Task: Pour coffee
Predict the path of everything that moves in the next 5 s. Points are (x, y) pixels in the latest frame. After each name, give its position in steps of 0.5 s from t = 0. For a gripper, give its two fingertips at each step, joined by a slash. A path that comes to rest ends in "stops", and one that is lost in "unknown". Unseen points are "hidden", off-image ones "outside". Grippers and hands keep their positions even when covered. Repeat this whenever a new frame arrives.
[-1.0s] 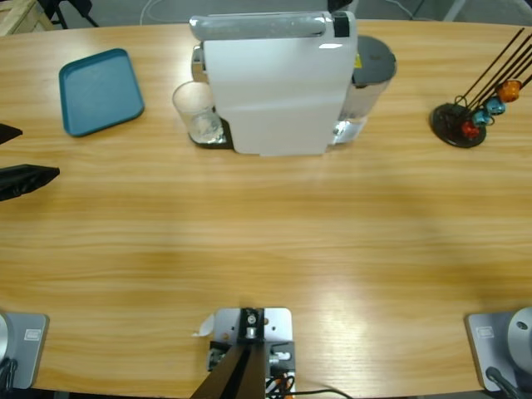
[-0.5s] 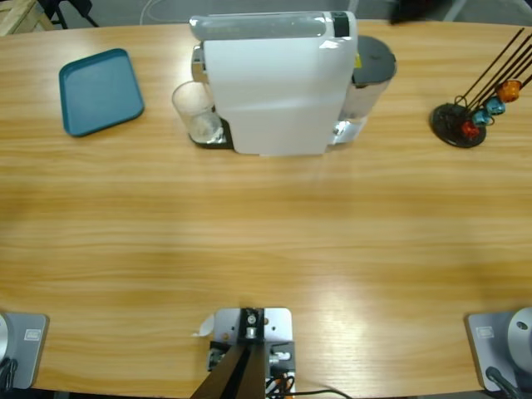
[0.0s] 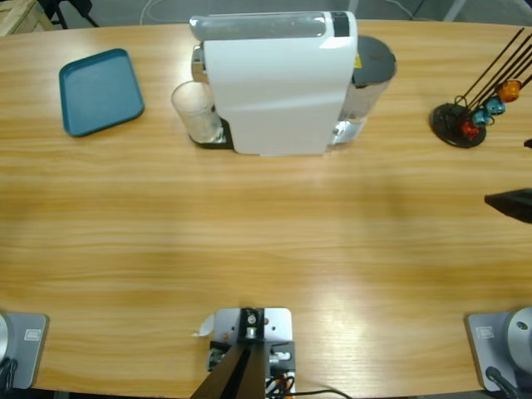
robot's left gripper: outside outside outside/(23, 171) outside/(17, 129) outside/(14, 125) outside/(16, 130) outside/(21, 134) outside/(27, 147) (71, 66)/(97, 114) (134, 69)/(153, 114) (157, 83)/(170, 125)
robot's right gripper: (520, 200)/outside (491, 190)/(529, 137) (479, 188)/(519, 139) (480, 187)/(520, 139) (475, 188)/(515, 140) (471, 188)/(511, 141) (469, 188)/(510, 142) (468, 188)/(509, 142) (453, 199)/(489, 151) (440, 203)/(476, 157) (430, 206)/(466, 162)

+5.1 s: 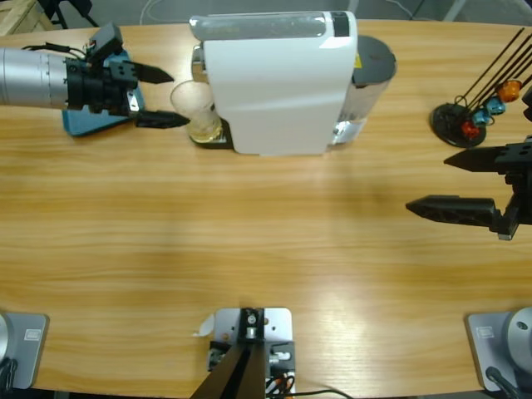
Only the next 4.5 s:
clear glass cup: (196, 111) (196, 111) (196, 111) (194, 110) (155, 84) (99, 54) (90, 66) (88, 75) (86, 80) (86, 80)
robot's left gripper: (159, 78)/(172, 120) (175, 73)/(186, 113) (183, 88)/(186, 103) (186, 97)/(186, 97) (153, 74)/(153, 74) (52, 17)/(52, 17) (70, 47)/(70, 47) (56, 62)/(95, 68) (13, 30)/(60, 36) (12, 54)/(49, 70)
robot's right gripper: (430, 206)/(465, 162) (429, 207)/(464, 162) (428, 209)/(461, 164) (427, 208)/(461, 162) (428, 208)/(462, 162) (479, 216)/(512, 161) (524, 217)/outside (525, 210)/outside (530, 216)/outside (530, 215)/outside

